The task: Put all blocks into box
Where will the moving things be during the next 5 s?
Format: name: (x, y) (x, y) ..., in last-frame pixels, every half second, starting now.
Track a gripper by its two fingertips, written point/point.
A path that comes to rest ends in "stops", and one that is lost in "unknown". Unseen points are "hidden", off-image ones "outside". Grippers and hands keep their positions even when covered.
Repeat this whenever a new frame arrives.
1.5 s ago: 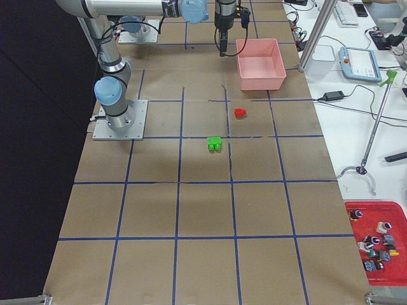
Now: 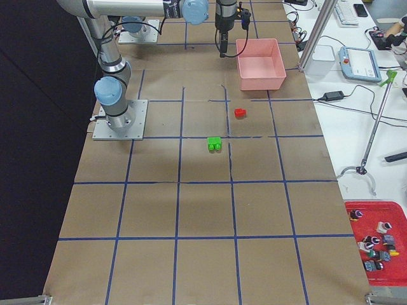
green block: (214, 144) (214, 144) (214, 144) (214, 144) (214, 144) (214, 144) (214, 144) (213, 144) (228, 123) (250, 92) (272, 61)
robot's left gripper: outside outside outside outside outside (209, 6)/(201, 11) (208, 13)/(200, 18) (208, 15)/(199, 19) (207, 16)/(202, 19) (209, 11)/(204, 14) outside
robot's right gripper: (222, 44)/(222, 57) (223, 45)/(223, 59) (223, 69)/(225, 85) (220, 103)/(223, 119) (217, 123)/(219, 139) (217, 132)/(219, 147) (215, 137)/(217, 151) (213, 141)/(214, 151) (217, 139)/(218, 149) (248, 111)/(252, 120) (273, 62)/(275, 71)

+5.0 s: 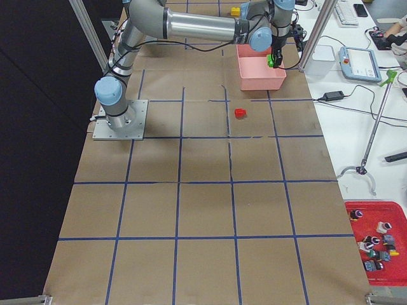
green block: (272, 61) (266, 66) (260, 71) hidden hidden hidden (260, 71) stops
red block: (240, 112) (240, 112) (240, 112) (240, 112) (240, 112) (240, 112) (240, 112) (240, 112) (241, 112) (247, 103) (255, 85)
robot's left gripper: outside outside outside (259, 8)/(263, 13) (265, 42)/(269, 47) (264, 44)/(271, 52) (262, 12)/(268, 19) outside outside outside/(244, 0) (240, 9)/(238, 14)
robot's right gripper: (273, 62)/(275, 71) (269, 49)/(269, 58) (267, 47)/(266, 60) (278, 65)/(280, 78) (268, 89)/(270, 100) (245, 101)/(246, 113) (234, 106)/(235, 118) (237, 108)/(238, 119) (237, 112)/(237, 118) (240, 106)/(241, 111) (256, 75)/(257, 80)

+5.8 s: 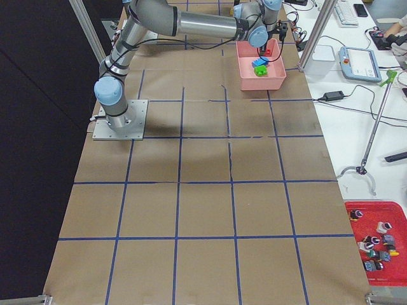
red block: (266, 52) (259, 75) hidden hidden hidden hidden hidden hidden hidden hidden hidden
yellow block: (235, 11) (235, 11) hidden hidden hidden hidden (266, 58) stops
robot's left gripper: (238, 10)/(236, 14) (238, 10)/(236, 14) (241, 4)/(240, 7) outside outside/(262, 2) (263, 31)/(268, 35) (264, 48)/(271, 54) (261, 29)/(269, 36) outside/(249, 6) outside outside
robot's right gripper: (262, 51)/(261, 56) (262, 45)/(261, 58) (262, 45)/(260, 58) (263, 36)/(264, 50) (231, 44)/(233, 57) (213, 47)/(213, 60) (214, 43)/(214, 56) stops

